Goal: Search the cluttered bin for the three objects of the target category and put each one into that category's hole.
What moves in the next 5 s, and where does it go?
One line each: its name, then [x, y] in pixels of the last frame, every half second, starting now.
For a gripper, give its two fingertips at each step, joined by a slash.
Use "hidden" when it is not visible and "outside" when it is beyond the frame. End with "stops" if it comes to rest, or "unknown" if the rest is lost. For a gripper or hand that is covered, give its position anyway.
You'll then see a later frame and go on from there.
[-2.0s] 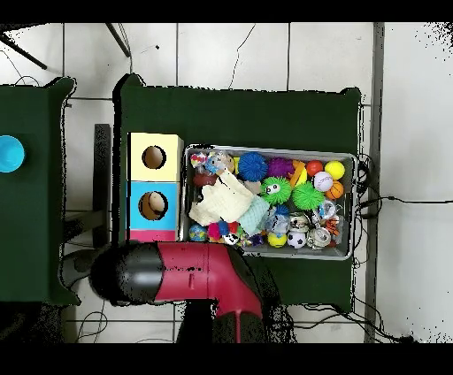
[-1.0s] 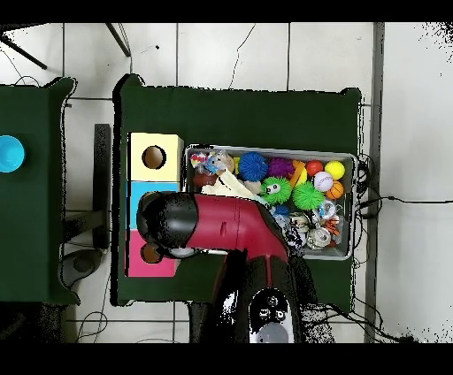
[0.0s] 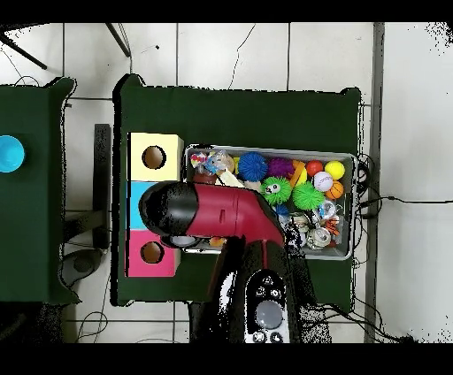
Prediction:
gripper: [186, 222]/[202, 221] [178, 233]/[193, 239] [175, 250]/[186, 263] [213, 220]/[224, 233] [213, 211]/[225, 223] [202, 205]/[215, 217] [199, 196]/[211, 207] [190, 177]/[202, 187] [182, 154]/[194, 163] [187, 152]/[199, 161] [195, 137]/[207, 146]

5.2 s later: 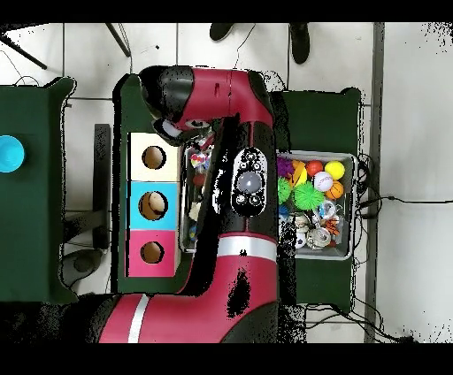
gripper: [196, 138]/[208, 147] [212, 142]/[223, 151] [225, 143]/[236, 152] [194, 143]/[207, 152] [179, 105]/[193, 116] [211, 108]/[223, 120] [210, 144]/[222, 154] [207, 146]/[219, 156] [211, 144]/[223, 155] [223, 146]/[234, 155] [222, 151]/[233, 160]

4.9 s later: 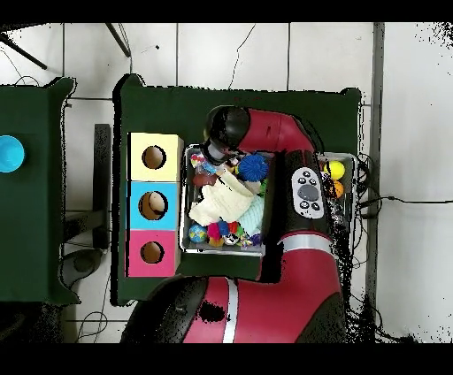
gripper: [224, 151]/[234, 160] [216, 152]/[227, 161] [215, 149]/[226, 159] [213, 147]/[224, 157] [211, 153]/[223, 161] [214, 157]/[225, 164] [221, 152]/[233, 159] [222, 151]/[233, 158] [220, 151]/[232, 157] [220, 151]/[232, 157] [224, 152]/[236, 158]

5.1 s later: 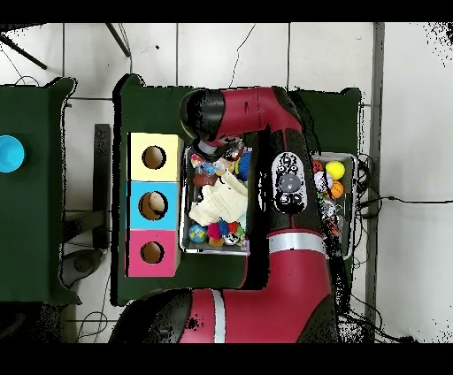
gripper: [226, 151]/[238, 157] [223, 147]/[236, 153] [210, 164]/[223, 170] [190, 173]/[203, 181] [192, 176]/[204, 185] [212, 175]/[223, 185] [208, 180]/[219, 189] [198, 181]/[210, 190] [216, 169]/[229, 176] [221, 171]/[234, 177] [205, 177]/[218, 182]

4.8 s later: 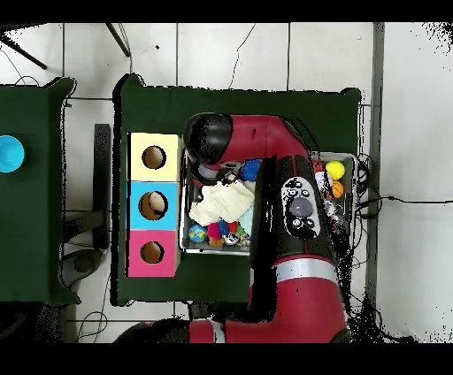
gripper: [215, 175]/[229, 181] [194, 176]/[208, 181] [194, 140]/[208, 145] [193, 117]/[210, 124] [189, 160]/[204, 168] [183, 172]/[197, 182] [184, 171]/[196, 183] [193, 169]/[204, 182] [216, 152]/[227, 165] [233, 149]/[242, 162] [228, 151]/[238, 163]

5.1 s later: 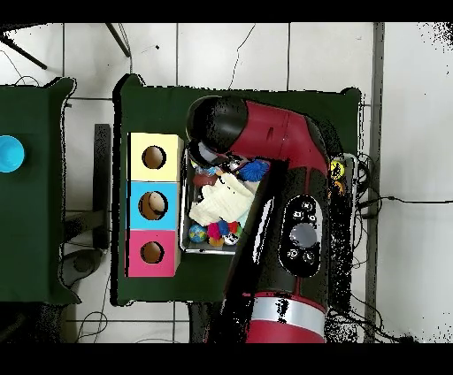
gripper: [227, 151]/[236, 164] [221, 152]/[231, 164] [223, 145]/[233, 157] [247, 140]/[256, 153] [256, 138]/[265, 151] [237, 147]/[247, 160] [221, 150]/[232, 162] [221, 156]/[232, 168] [218, 162]/[228, 172] stops

